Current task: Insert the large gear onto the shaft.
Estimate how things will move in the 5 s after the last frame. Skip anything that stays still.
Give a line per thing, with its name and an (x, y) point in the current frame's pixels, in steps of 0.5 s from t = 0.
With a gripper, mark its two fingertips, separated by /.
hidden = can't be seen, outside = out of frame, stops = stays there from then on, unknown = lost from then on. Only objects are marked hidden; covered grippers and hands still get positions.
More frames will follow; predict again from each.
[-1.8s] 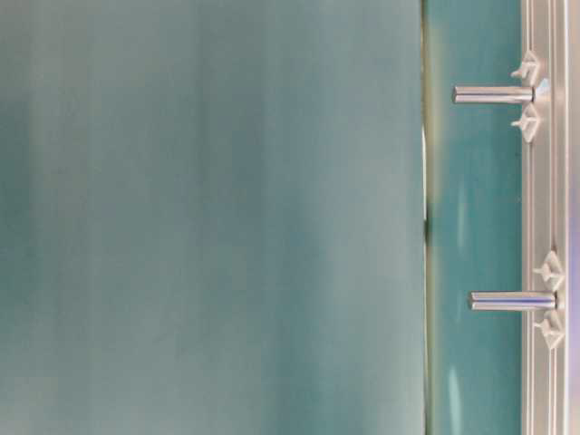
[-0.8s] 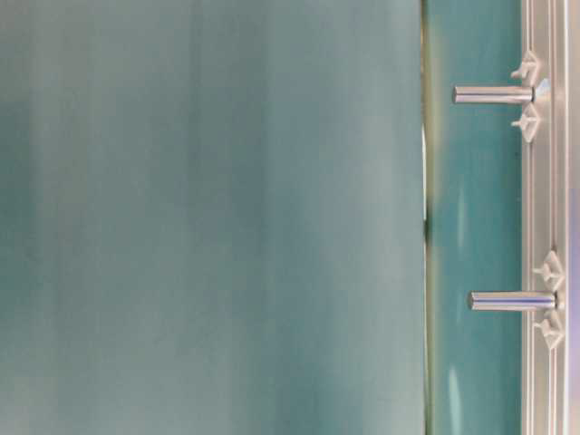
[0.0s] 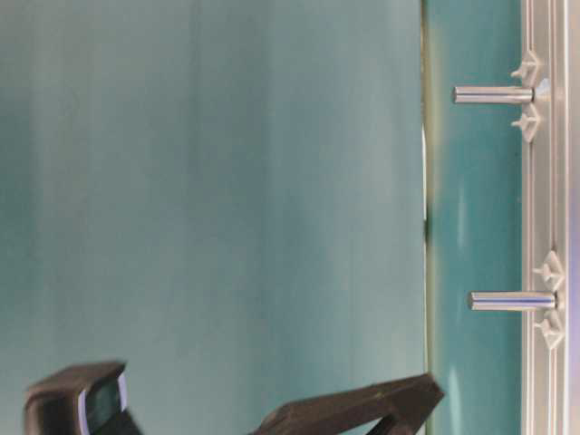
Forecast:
robot's left gripper: (412, 380)/(414, 383) (472, 337)/(476, 339) (568, 328)/(574, 330) outside outside outside outside outside outside outside outside

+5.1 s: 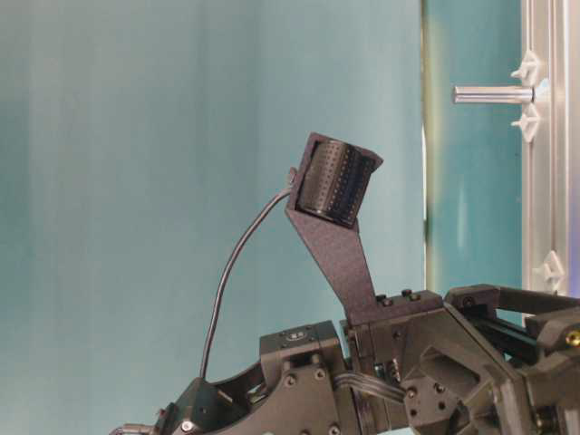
large blue gear: hidden hidden hidden hidden (563, 326) (482, 252) (401, 178) (418, 118) (452, 77) stops
robot's left gripper: outside outside outside outside (543, 294)/outside (438, 230)/(482, 242) (340, 162)/(362, 160) (358, 103)/(386, 93) (394, 69)/(428, 57) (397, 70)/(431, 56) (401, 76)/(434, 63)

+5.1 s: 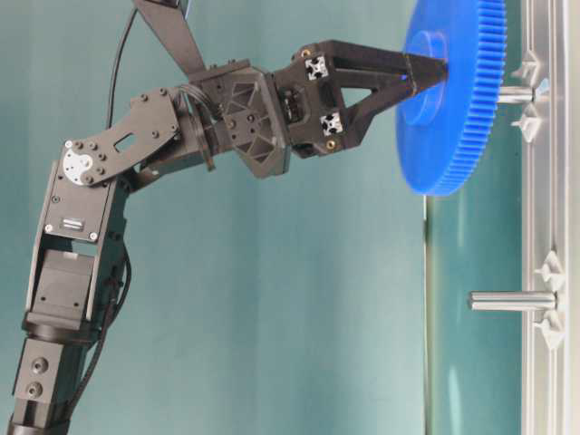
large blue gear: (450, 74) (447, 84) (460, 78) (462, 79) (456, 92) (456, 92) (473, 93) (500, 93) (517, 93) stops
robot's left gripper: (401, 81)/(434, 68) (400, 88)/(431, 75) (414, 78)/(449, 62) (415, 84)/(450, 68) (409, 97)/(440, 81) (407, 97)/(438, 80) (405, 98)/(436, 80) (404, 105)/(439, 85) (378, 91)/(408, 69) (383, 86)/(414, 64) (368, 81)/(397, 54)

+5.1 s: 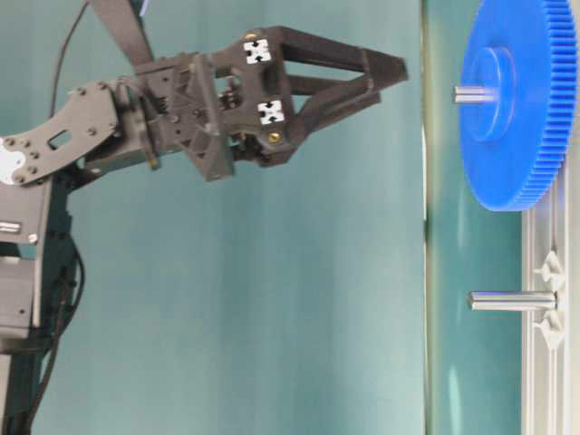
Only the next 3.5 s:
robot's left gripper: (363, 80)/(390, 53) (355, 78)/(381, 51) (354, 78)/(380, 50) (350, 75)/(374, 47) (338, 75)/(360, 46) (340, 81)/(362, 54) (335, 86)/(356, 59) (336, 87)/(356, 60)

